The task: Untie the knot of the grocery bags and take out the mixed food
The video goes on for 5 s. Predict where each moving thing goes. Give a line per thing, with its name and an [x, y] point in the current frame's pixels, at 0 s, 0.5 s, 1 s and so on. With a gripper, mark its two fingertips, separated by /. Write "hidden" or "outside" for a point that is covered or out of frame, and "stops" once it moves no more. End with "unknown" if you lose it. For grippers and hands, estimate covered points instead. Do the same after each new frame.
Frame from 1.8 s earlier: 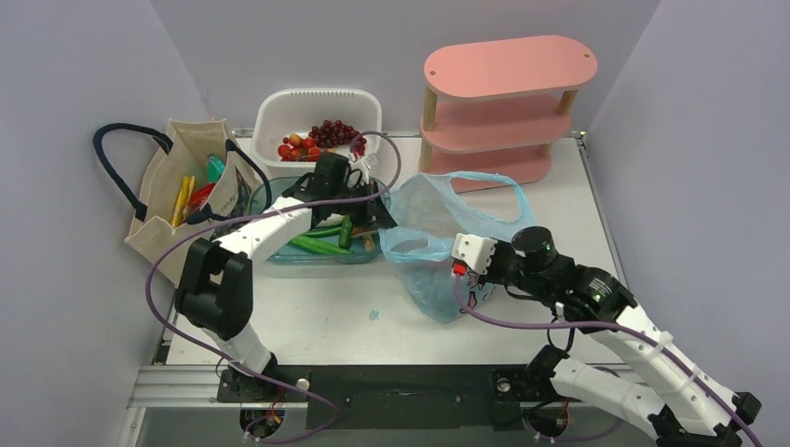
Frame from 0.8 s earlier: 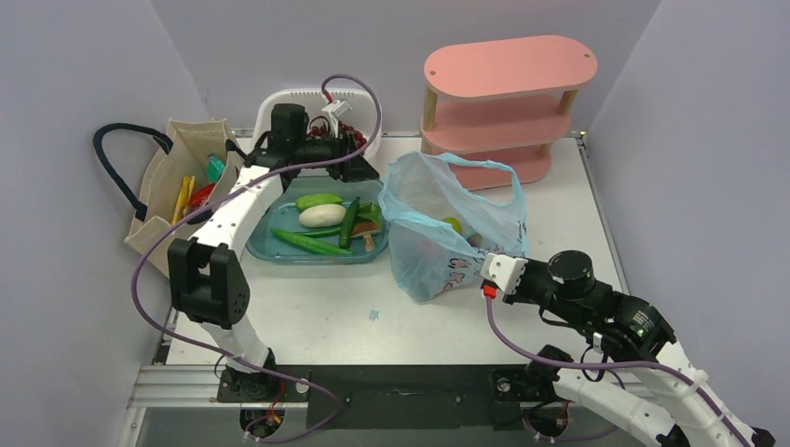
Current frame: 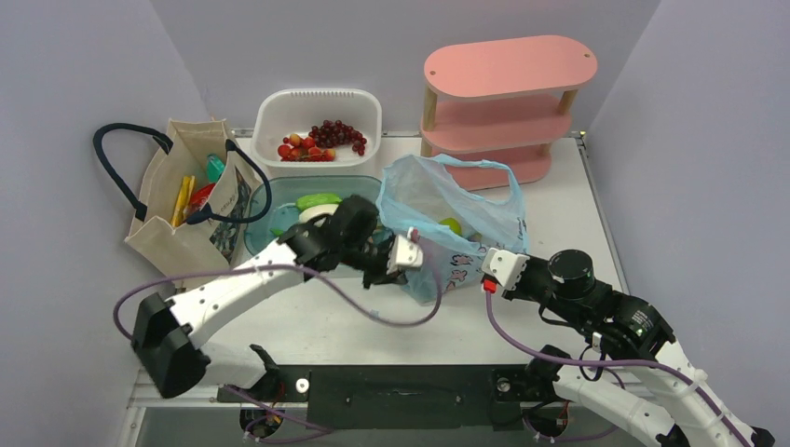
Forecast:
light blue plastic bag: [449, 226] [451, 227] [453, 227] [453, 227] [452, 227] [456, 227] [445, 231] [441, 230] [442, 237] [444, 246] [469, 255]
dark green cucumber: hidden hidden hidden hidden hidden hidden hidden hidden hidden [409, 275] [428, 251]
purple eggplant: [470, 243] [470, 243] hidden [470, 243] [470, 244] [467, 250] [464, 253] [462, 257] hidden hidden hidden
green pear: [449, 230] [449, 230] hidden [449, 232] [449, 232] [450, 234] [445, 239] [444, 241] [448, 244] [452, 247] hidden
robot's left gripper: [407, 281]/[406, 284] [409, 252]/[409, 268] [437, 205]/[439, 225] [433, 253]/[430, 276] [440, 222]/[437, 249] [440, 254]/[439, 258] [434, 264]/[433, 267] [431, 271]/[430, 274] [429, 280]/[428, 282] [395, 298]/[393, 300] [383, 253]/[382, 255]
robot's right gripper: [504, 260]/[506, 258] [501, 265]/[502, 262] [501, 263]/[502, 261] [502, 264]/[503, 262] [501, 266]/[502, 263] [501, 275]/[509, 254] [487, 249]/[507, 216] [468, 234]/[490, 201] [449, 228]/[470, 201] [502, 195]/[504, 194] [555, 238]/[558, 238]

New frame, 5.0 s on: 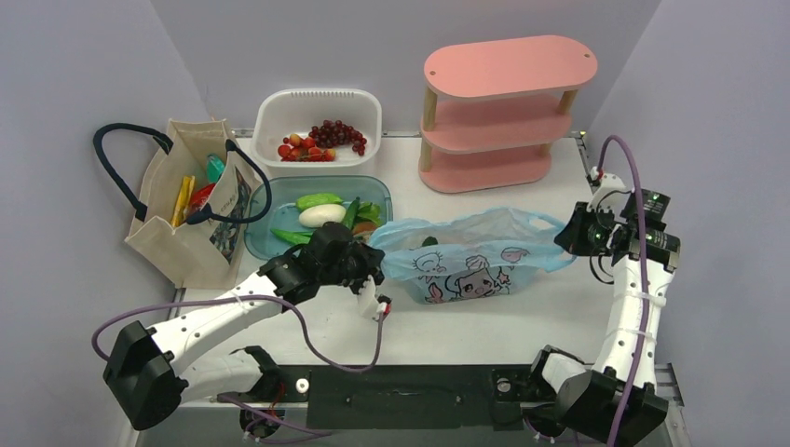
light blue plastic bag: [469, 256] [459, 267] [465, 262] [475, 259] [470, 281] [463, 286] [464, 287] [453, 291] stops
red apple: hidden [447, 262] [447, 262] [449, 262] [454, 266] [455, 265] [454, 266] [453, 272] stops
purple eggplant: hidden hidden hidden hidden [470, 293] [473, 291] [470, 292] [458, 300] stops
green pear: hidden [475, 261] [475, 261] [475, 261] [482, 267] [484, 270] [484, 271] [480, 281] [479, 286] stops
robot's left gripper: [383, 254]/[382, 256] [395, 283]/[388, 294] [406, 244]/[405, 266] [436, 268]/[437, 292] [424, 290]/[424, 293] [390, 342]/[380, 355] [468, 282]/[464, 304] [405, 338]/[400, 349] [436, 280]/[435, 300] [454, 262]/[448, 284] [462, 260]/[450, 286]
robot's right gripper: [555, 239]/[557, 239] [533, 266]/[557, 248] [493, 235]/[512, 205] [470, 215]/[472, 213] [488, 207]/[490, 205] [476, 268]/[477, 266] [473, 251]/[474, 249] [477, 246]/[479, 244] [478, 257]/[479, 255] stops

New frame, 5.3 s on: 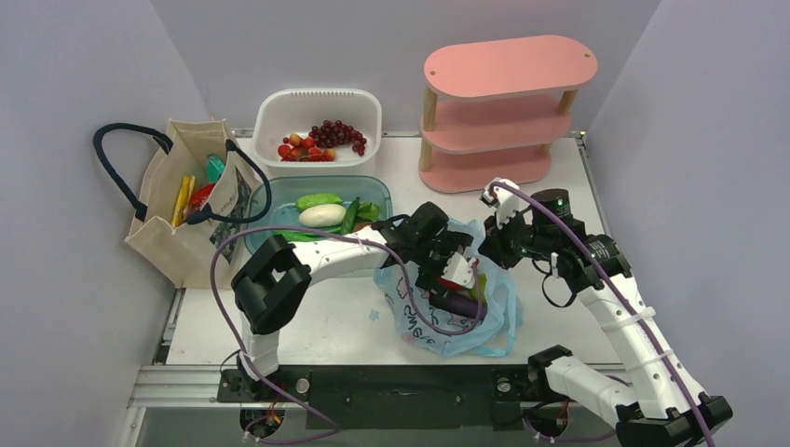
red apple: [454, 275] [457, 275] [456, 258] [377, 161] [358, 152] [349, 152] [353, 155] stops
dark green cucumber: hidden hidden hidden [447, 268] [448, 268] [448, 268] [448, 268] [448, 268] [448, 268] [450, 265] [463, 263]
robot's left gripper: [461, 252]/[446, 288] [455, 260]/[442, 290] [454, 244]/[444, 277] [375, 162]/[384, 195] [305, 109]/[331, 118] [302, 122]/[330, 132] [385, 176]/[397, 220] [431, 262]/[435, 303] [445, 251]/[456, 283] [431, 259]/[442, 278] [454, 252]/[459, 269]
robot's right gripper: [478, 250]/[480, 248] [477, 248]/[479, 246] [479, 244]/[480, 242] [483, 236]/[484, 235] [481, 234]/[483, 232] [481, 234]/[483, 232] [482, 233]/[484, 231] [484, 232]/[486, 231] [484, 235]/[486, 233] stops

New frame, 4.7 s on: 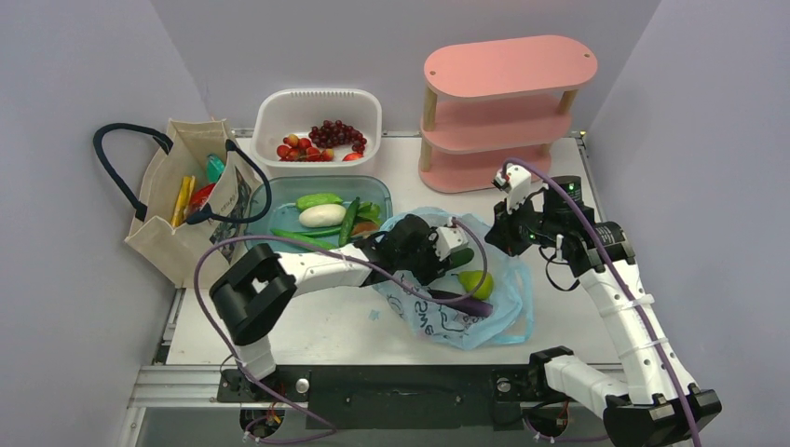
dark green cucumber: [452, 261] [473, 264] [391, 180] [304, 204] [291, 221] [294, 230] hidden [285, 230] stops
green pear: [475, 284] [473, 283] [470, 280] [470, 280] [470, 280] [470, 280] [470, 280] [472, 280] [475, 278] [480, 262] [475, 261]
robot's left gripper: [438, 259]/[445, 273] [456, 257]/[458, 277] [377, 184]/[387, 199] [298, 201]/[310, 210] [292, 218]/[304, 227] [293, 207]/[311, 221] [375, 199]/[388, 239] [461, 270]/[453, 312] [477, 271]/[467, 309] [483, 253]/[477, 290] [476, 256]/[468, 294]

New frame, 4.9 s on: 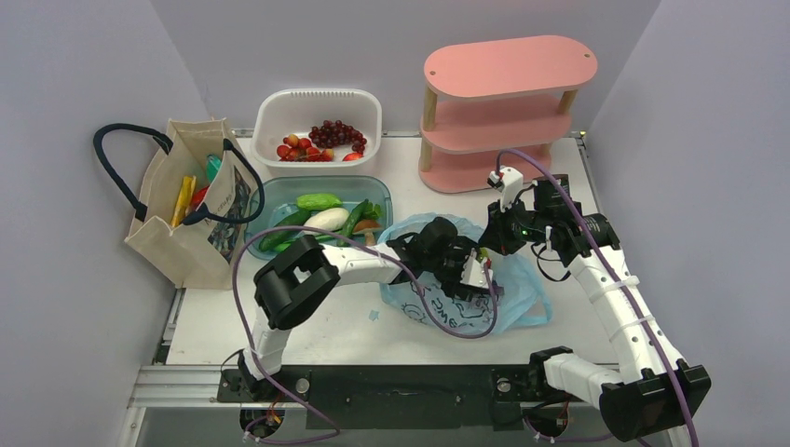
purple eggplant: [470, 289] [464, 289] [462, 290] [479, 277] [457, 253] [375, 211] [327, 206] [320, 235] hidden hidden [318, 238]
robot's left gripper: [480, 254]/[471, 291] [462, 261]/[454, 298] [452, 270]/[445, 302] [450, 275]/[445, 293] [441, 244]/[435, 267] [331, 187]/[335, 209] [306, 202]/[311, 219] [304, 211]/[311, 244] [348, 188]/[354, 232] [442, 250]/[442, 299] [466, 263]/[472, 303]

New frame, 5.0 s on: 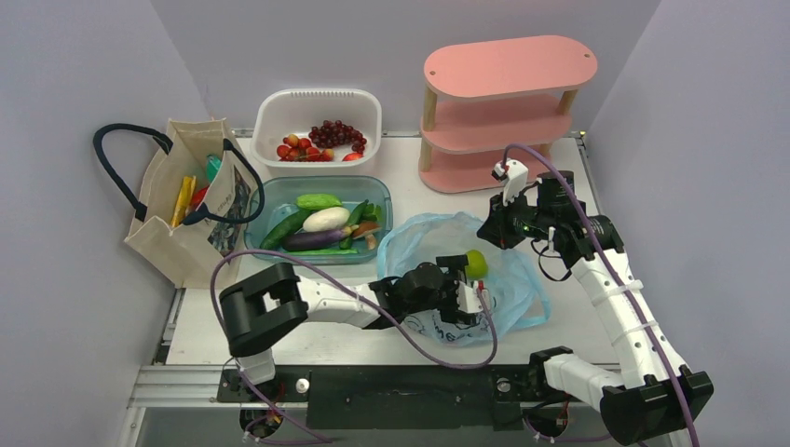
light blue plastic bag: [462, 279] [462, 277] [463, 277] [463, 277] [463, 276] [465, 275] [462, 271] [465, 273] [473, 268] [493, 254] [536, 230]
green pear: [470, 265] [473, 264] [475, 266] [475, 269] [476, 269] [480, 272] [478, 270] [467, 268] [387, 169] [328, 113] [315, 122]
robot's left gripper: [466, 262]/[472, 302] [472, 247]/[480, 284] [474, 253]/[479, 284] [471, 255]/[473, 279] [476, 258]/[480, 297] [477, 252]/[484, 288] [470, 262]/[475, 287] [480, 261]/[480, 293] [405, 165]/[421, 191] [309, 116]/[332, 121] [302, 123]/[326, 128]
robot's right gripper: [477, 233]/[479, 232] [477, 233]/[479, 232] [477, 233]/[479, 232] [477, 234]/[479, 233] [476, 234]/[478, 233] [477, 234]/[478, 233] [478, 233]/[480, 232] [479, 232]/[481, 231] [488, 230]/[490, 229] [527, 215]/[529, 215] [593, 187]/[595, 186]

